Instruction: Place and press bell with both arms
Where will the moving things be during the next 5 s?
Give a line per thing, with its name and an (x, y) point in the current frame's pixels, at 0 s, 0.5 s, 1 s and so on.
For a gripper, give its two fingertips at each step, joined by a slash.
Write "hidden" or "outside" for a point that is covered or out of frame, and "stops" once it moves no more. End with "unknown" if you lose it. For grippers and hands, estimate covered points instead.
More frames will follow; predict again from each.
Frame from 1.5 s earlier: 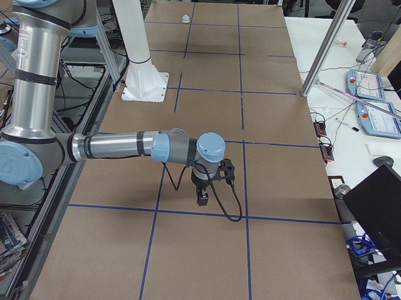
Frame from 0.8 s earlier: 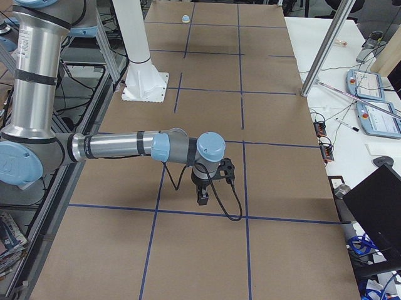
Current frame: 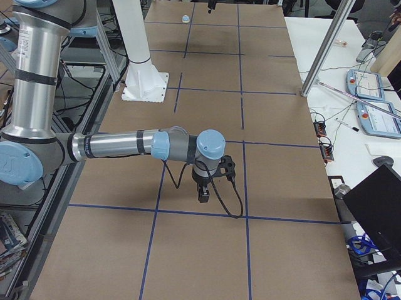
small blue and white bell: (186, 19) (186, 19) (186, 19) (186, 19) (187, 20) (188, 20) (190, 20) (199, 30) (211, 42) (225, 60) (233, 72)
robot's left gripper: (210, 14)/(206, 17) (195, 17)/(191, 21) (188, 16)/(184, 20) (186, 18)/(183, 22) (185, 19)/(181, 23) (184, 20)/(181, 24) (187, 23)/(184, 25) (198, 26)/(196, 29) (208, 43)/(208, 46) (221, 60)/(223, 65) (234, 79)/(238, 85)

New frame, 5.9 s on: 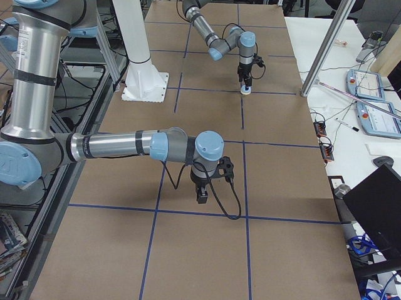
robot's left gripper: (238, 85)/(244, 93) (242, 80)/(246, 88) (246, 61)/(249, 67) (241, 34)/(239, 39) (233, 9)/(231, 14) outside/(216, 0) outside/(214, 0) stops
robot's right gripper: (196, 178)/(199, 199) (198, 176)/(202, 197) (205, 170)/(211, 191) (219, 149)/(225, 167) (229, 111)/(233, 126) (234, 85)/(236, 97) (244, 75)/(245, 84) (248, 80)/(248, 82) (247, 85)/(247, 85) (245, 88)/(245, 88) (248, 81)/(248, 81)

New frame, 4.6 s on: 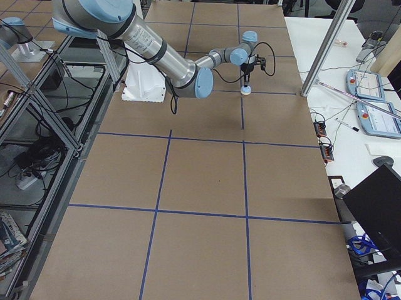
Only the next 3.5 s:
robot's right gripper: (245, 88)/(245, 88) (248, 78)/(248, 78) (251, 82)/(252, 86) (246, 105)/(250, 118) (229, 145)/(236, 160) (206, 177)/(210, 197) (202, 181)/(204, 202) (201, 181)/(204, 202)

